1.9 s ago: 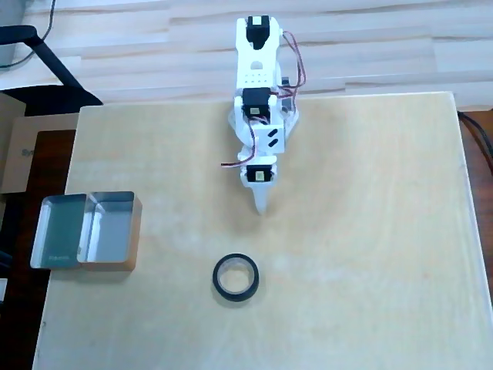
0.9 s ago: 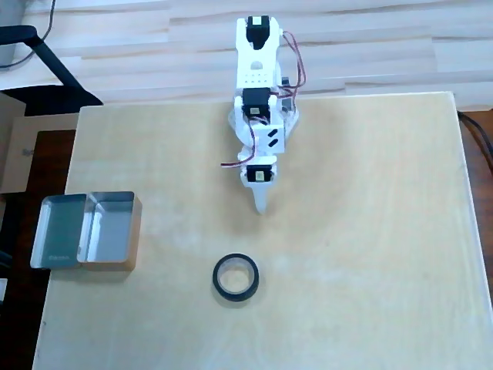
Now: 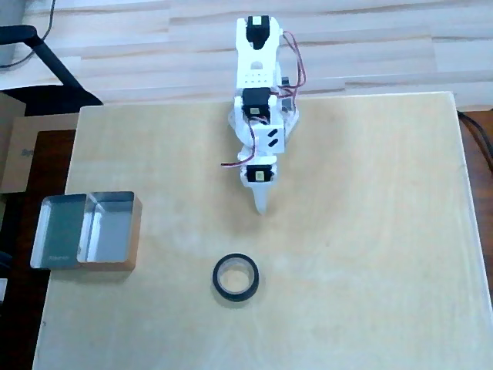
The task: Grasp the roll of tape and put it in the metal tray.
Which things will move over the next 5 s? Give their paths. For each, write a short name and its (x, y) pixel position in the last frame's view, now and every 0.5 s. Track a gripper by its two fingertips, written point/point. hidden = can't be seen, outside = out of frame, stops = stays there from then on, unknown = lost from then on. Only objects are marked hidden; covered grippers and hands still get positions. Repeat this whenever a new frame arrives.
gripper: (262, 211)/(262, 211) (262, 211)/(262, 211) (262, 211)/(262, 211) (262, 211)/(262, 211) (262, 211)/(262, 211) (266, 217)/(266, 217) (261, 166)/(261, 166) (265, 228)/(265, 228) (246, 245)/(246, 245) (234, 253)/(233, 253) (243, 257)/(238, 271)

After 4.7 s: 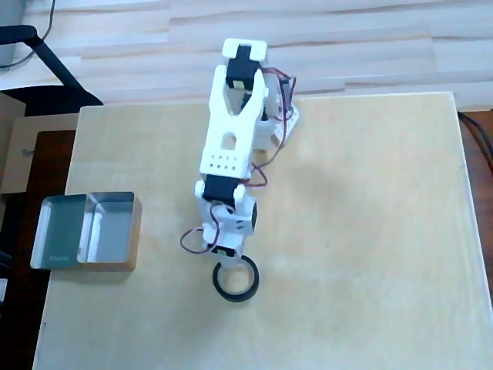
black tape roll: (236, 277) (236, 277) (236, 277) (236, 277) (236, 277) (238, 275) (240, 274) (173, 230) (106, 207) (97, 220) (95, 225)
gripper: (234, 254)/(232, 261) (247, 258)/(242, 273) (248, 257)/(243, 272) (249, 256)/(244, 271) (249, 256)/(244, 270) (248, 256)/(248, 258) (246, 254)/(246, 256) (191, 224)/(190, 225) (125, 201)/(123, 202) (112, 212)/(111, 213) (113, 216)/(111, 217)

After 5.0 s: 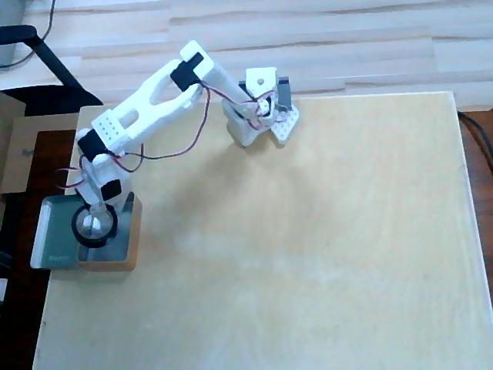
gripper: (113, 216)/(111, 217) (105, 212)/(92, 218) (74, 204)/(60, 209) (114, 207)/(109, 206) (216, 157)/(216, 157) (242, 178)/(242, 178) (251, 195)/(251, 195) (252, 196)/(252, 196) (252, 196)/(252, 196) (251, 204)/(251, 204) (251, 205)/(251, 205)

